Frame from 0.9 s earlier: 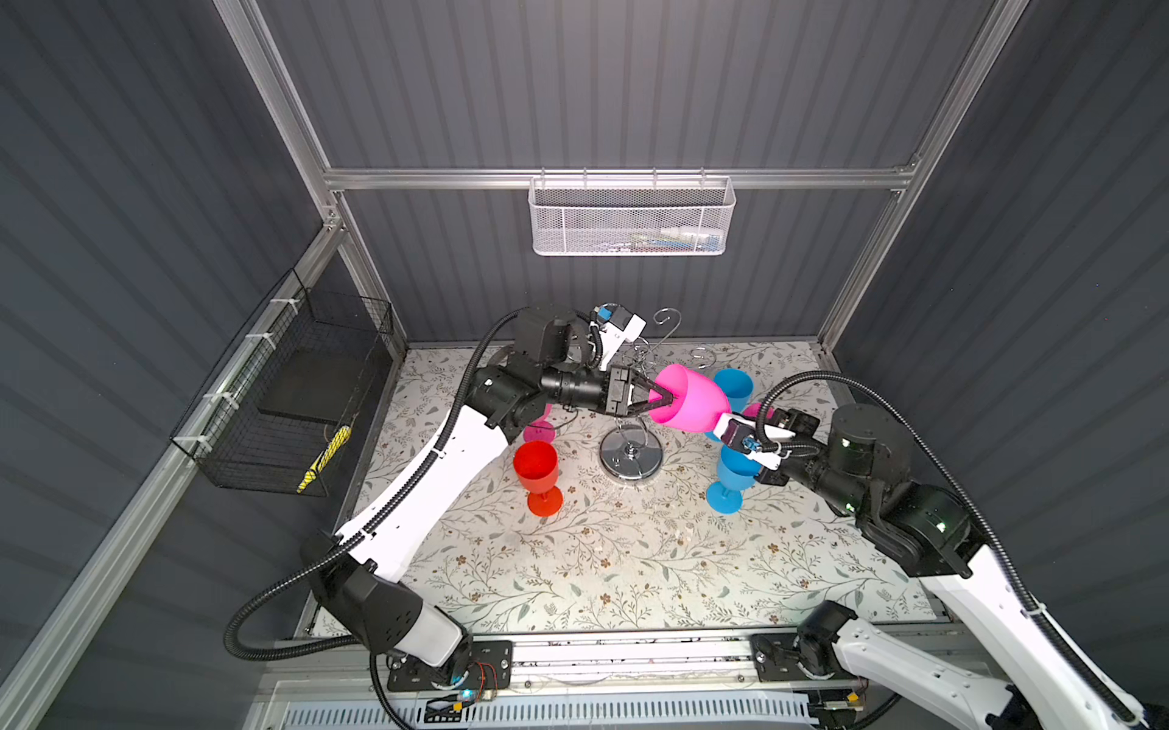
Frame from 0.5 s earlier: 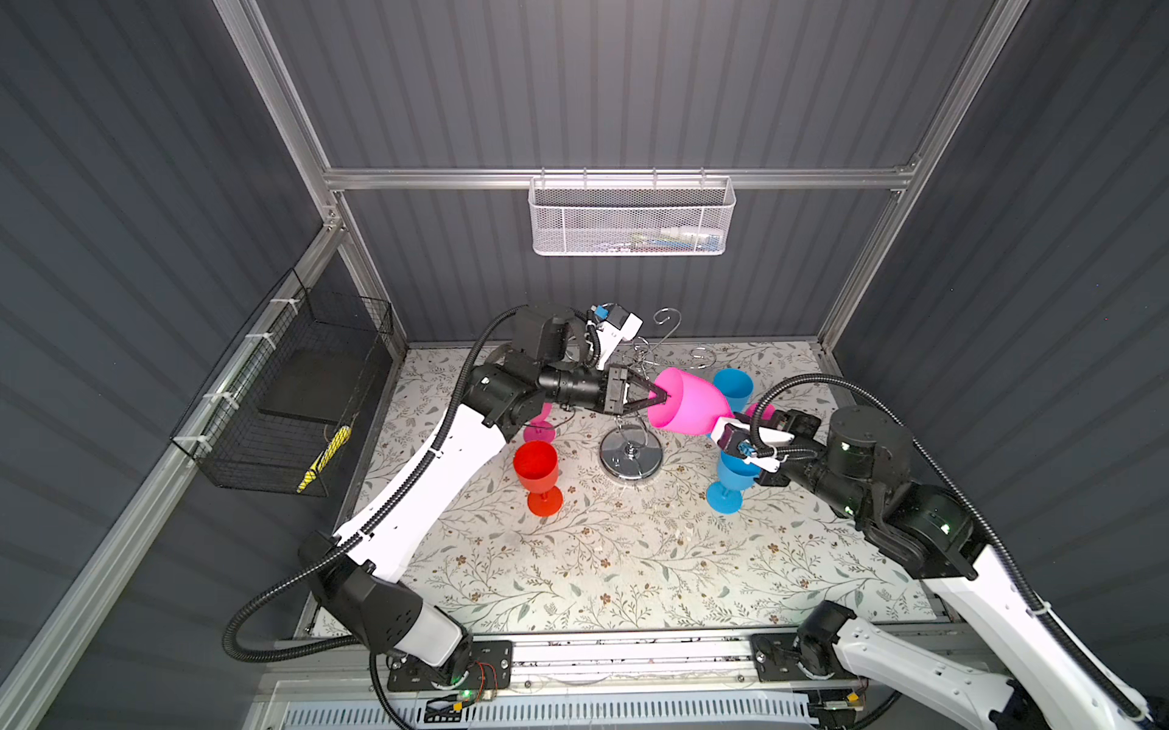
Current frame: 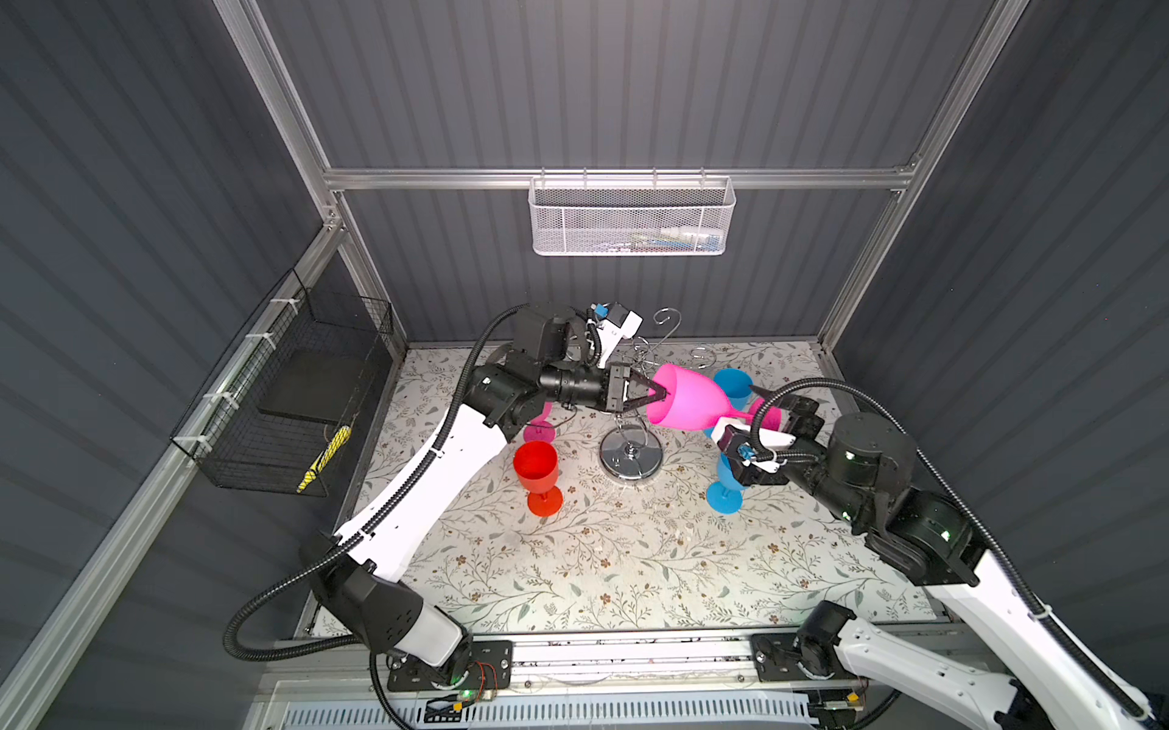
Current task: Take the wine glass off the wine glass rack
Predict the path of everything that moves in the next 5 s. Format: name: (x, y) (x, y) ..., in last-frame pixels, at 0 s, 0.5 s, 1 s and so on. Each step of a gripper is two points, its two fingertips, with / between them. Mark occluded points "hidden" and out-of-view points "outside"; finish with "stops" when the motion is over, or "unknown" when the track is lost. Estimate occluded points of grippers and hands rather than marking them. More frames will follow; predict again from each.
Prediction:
pink wine glass: (709, 403) (678, 347) (515, 279) (471, 392) (500, 430) (529, 468) (575, 507) (604, 542) (610, 549) stops
robot's left gripper: (663, 393)/(663, 393) (628, 343)/(629, 343) (475, 301)/(476, 302) (444, 389)/(446, 389) (466, 449)/(467, 450) (494, 462)/(495, 462) (550, 485)/(550, 486) (586, 522)/(587, 523) (589, 525)/(590, 526) (595, 530)/(596, 530) (593, 518)/(609, 531)
robot's right gripper: (723, 438)/(750, 386) (750, 419)/(809, 367) (749, 413)/(811, 362) (742, 406)/(804, 357) (745, 407)/(807, 358) (745, 408)/(807, 359) (743, 410)/(805, 361) (742, 412)/(803, 363) (743, 413)/(804, 365) stops

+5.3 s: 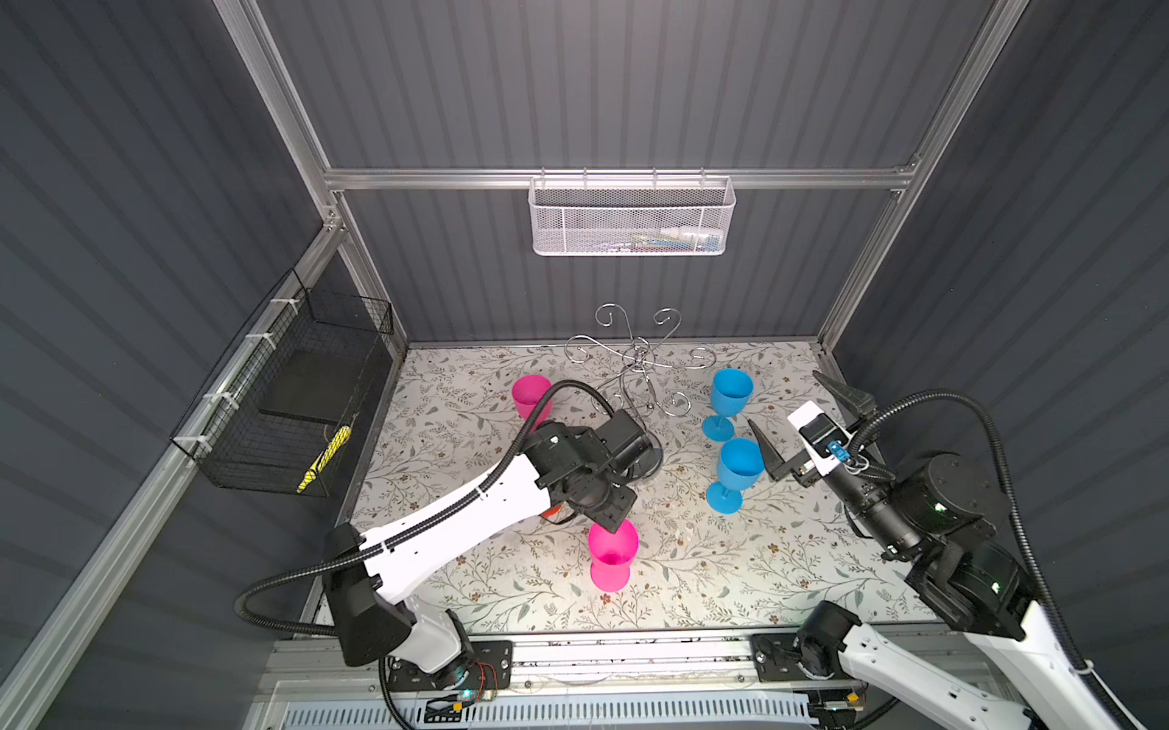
robot's left gripper: (597, 499)/(622, 516) (581, 429)/(610, 447) (489, 360)/(559, 385) (456, 368)/(522, 383) (390, 374)/(449, 373) (406, 438)/(454, 427) (430, 461)/(473, 450) (448, 449)/(490, 443) stops
robot's right gripper: (749, 419)/(810, 372) (750, 419)/(811, 372) (752, 414)/(814, 371) (788, 382)/(856, 362) (840, 386)/(900, 397) (819, 437)/(863, 460) (778, 439)/(821, 454) (771, 433)/(815, 443) stops

